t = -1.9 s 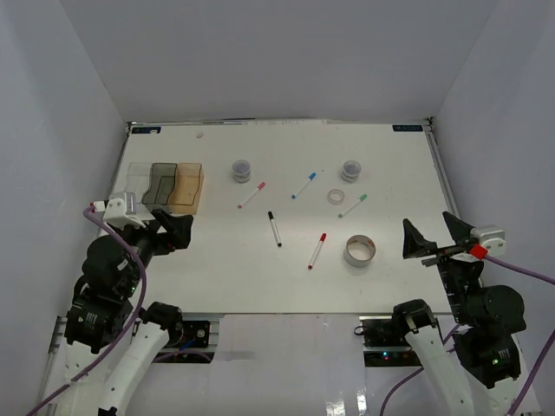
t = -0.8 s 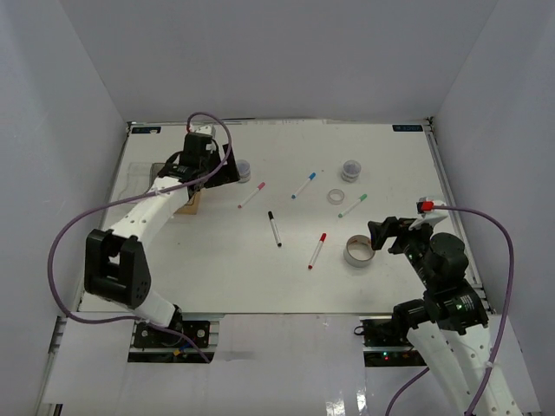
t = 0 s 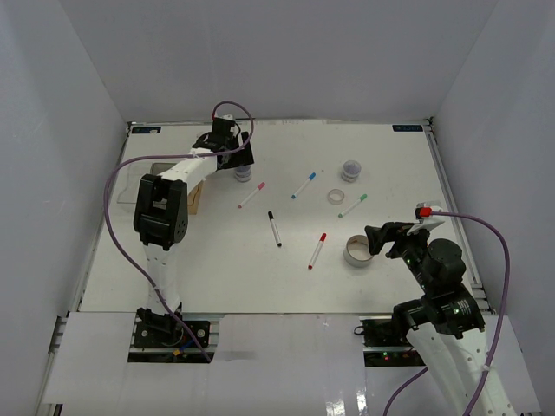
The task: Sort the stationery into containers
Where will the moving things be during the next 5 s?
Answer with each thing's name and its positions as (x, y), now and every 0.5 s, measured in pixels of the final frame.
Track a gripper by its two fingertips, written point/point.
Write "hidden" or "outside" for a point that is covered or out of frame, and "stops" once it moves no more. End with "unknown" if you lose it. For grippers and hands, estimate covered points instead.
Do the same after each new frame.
small clear lidded jar: (243, 172) (243, 171) (243, 170) hidden (141, 179) (140, 180) (139, 181) hidden (139, 181) stops
robot's left gripper: (227, 165)/(250, 161) (232, 167)/(256, 165) (234, 172)/(251, 171) (201, 154)/(219, 150) (131, 176)/(148, 165) (130, 181)/(145, 170) (128, 182)/(147, 167) (136, 175)/(157, 158) (188, 203)/(213, 198) (196, 219)/(221, 216) (196, 219)/(221, 216)
robot's right gripper: (366, 226)/(394, 222) (366, 226)/(394, 222) (366, 226)/(394, 222) (365, 227)/(393, 223) (363, 229)/(390, 223) (362, 230)/(389, 223) (362, 230)/(389, 223) (356, 226)/(383, 221) (345, 185)/(373, 184) (339, 160)/(364, 158) (340, 164)/(363, 163)

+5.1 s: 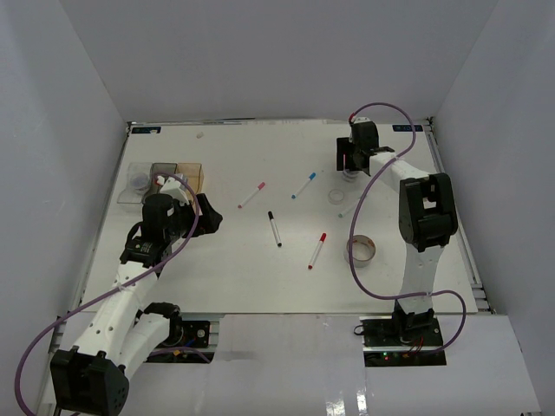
small clear lidded jar: (350, 171) (350, 173) hidden (249, 231) (249, 231) (249, 231) (249, 231) hidden hidden hidden hidden
robot's left gripper: (196, 219)/(221, 217) (196, 219)/(221, 217) (195, 219)/(220, 216) (188, 215)/(214, 211) (195, 216)/(220, 213) (219, 216)/(244, 216) (233, 228)/(260, 230) (234, 232)/(260, 234) (240, 231)/(259, 232) (201, 205)/(220, 201) (122, 195)/(138, 182)
robot's right gripper: (342, 164)/(362, 163) (344, 166)/(361, 165) (283, 183)/(298, 173) (240, 232)/(251, 217) (241, 234)/(258, 214) (307, 229)/(333, 214) (346, 233)/(375, 226) (344, 234)/(373, 227) (341, 236)/(370, 228) (336, 239)/(363, 229) (334, 241)/(360, 229)

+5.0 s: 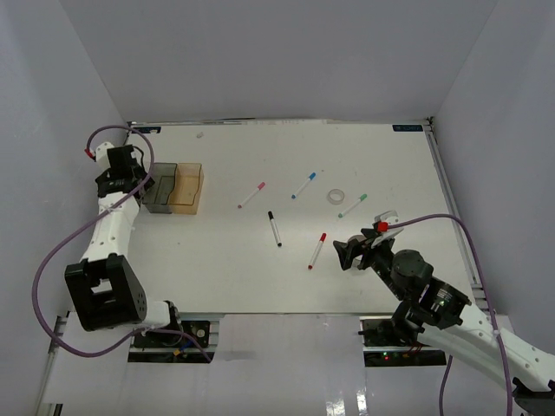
pink-capped marker: (251, 195) (251, 195) (251, 195) (251, 195) (251, 195) (251, 195) (251, 195) (251, 196) (236, 195) (182, 184) (166, 188)
robot's left gripper: (125, 196)/(142, 183) (120, 195)/(135, 182) (123, 200)/(138, 187) (120, 201)/(140, 183) (176, 168)/(203, 161) (233, 195)/(257, 200) (243, 193)/(261, 197) (253, 193)/(256, 194) (238, 198)/(240, 198) (176, 173)/(178, 173) (158, 185)/(160, 185)
robot's right gripper: (334, 241)/(360, 229) (332, 243)/(357, 230) (332, 243)/(357, 230) (331, 243)/(357, 230) (333, 242)/(359, 230) (339, 242)/(366, 231) (341, 243)/(368, 233) (343, 242)/(370, 233) (344, 242)/(371, 233) (342, 244)/(369, 234) (340, 246)/(366, 235)

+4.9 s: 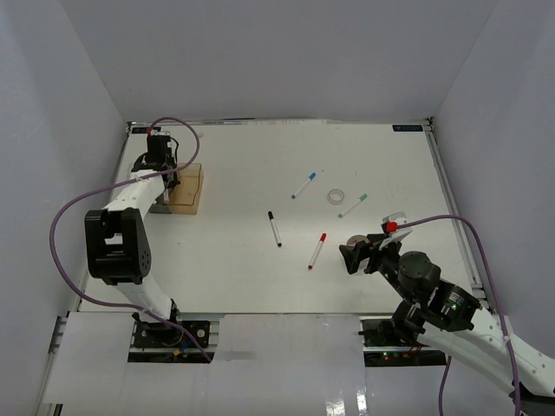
black-capped marker: (275, 229) (275, 229) (275, 229) (275, 229) (275, 229) (275, 229) (264, 223) hidden hidden hidden hidden
robot's left gripper: (163, 183)/(165, 183) (155, 185)/(157, 185) (152, 188)/(170, 185) (188, 167)/(215, 160) (256, 226)/(280, 220) (265, 230)/(280, 226) (268, 228)/(270, 228) (205, 191)/(207, 190) (153, 173)/(156, 172) (153, 182)/(156, 182) (148, 186)/(166, 184)

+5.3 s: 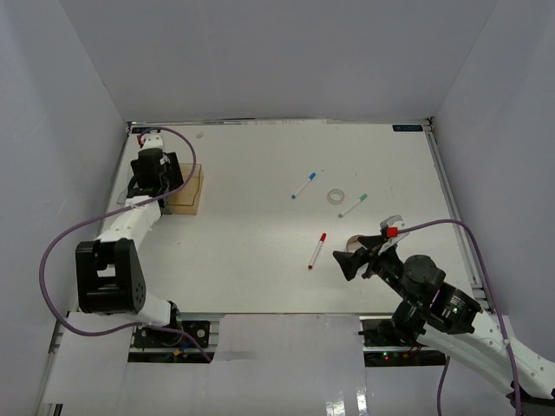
red-capped marker: (317, 251) (317, 251) (317, 251) (317, 251) (265, 232) (185, 198) (160, 187) (163, 191) (166, 193) hidden (167, 193)
robot's left gripper: (152, 181)/(176, 176) (265, 209)/(289, 214) (311, 242)/(329, 248) (315, 248)/(320, 249) (267, 230)/(270, 230) (173, 177)/(175, 177) (150, 170)/(153, 170) (152, 183)/(156, 182) (151, 183)/(166, 180) (232, 161)/(252, 165) (285, 175)/(301, 183)
robot's right gripper: (334, 251)/(357, 237) (343, 244)/(370, 235) (359, 241)/(386, 236) (363, 241)/(389, 236) (362, 241)/(389, 236) (358, 244)/(385, 237) (357, 245)/(383, 238) stops

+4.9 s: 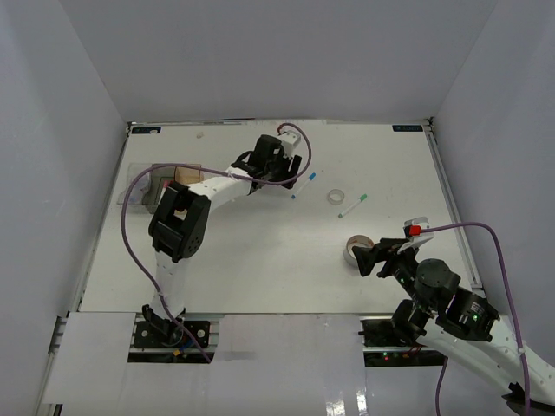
blue-capped marker: (304, 185) (304, 185) (299, 185) (238, 167) hidden hidden hidden hidden hidden hidden hidden
robot's left gripper: (280, 171)/(296, 180) (299, 180)/(311, 187) (300, 184)/(302, 185) (243, 168)/(245, 169) (169, 173)/(171, 174) (157, 178)/(159, 178) (148, 185)/(164, 182) (168, 156)/(190, 154) (192, 184)/(219, 186) (201, 188)/(227, 191) (206, 190)/(231, 193)
robot's right gripper: (353, 246)/(380, 239) (353, 246)/(380, 239) (353, 247)/(379, 239) (352, 247)/(379, 238) (351, 248)/(376, 238) (349, 248)/(374, 238) (349, 248)/(374, 238) (341, 225)/(372, 221) (353, 195)/(382, 201) (350, 197)/(371, 205) (358, 203)/(363, 205)

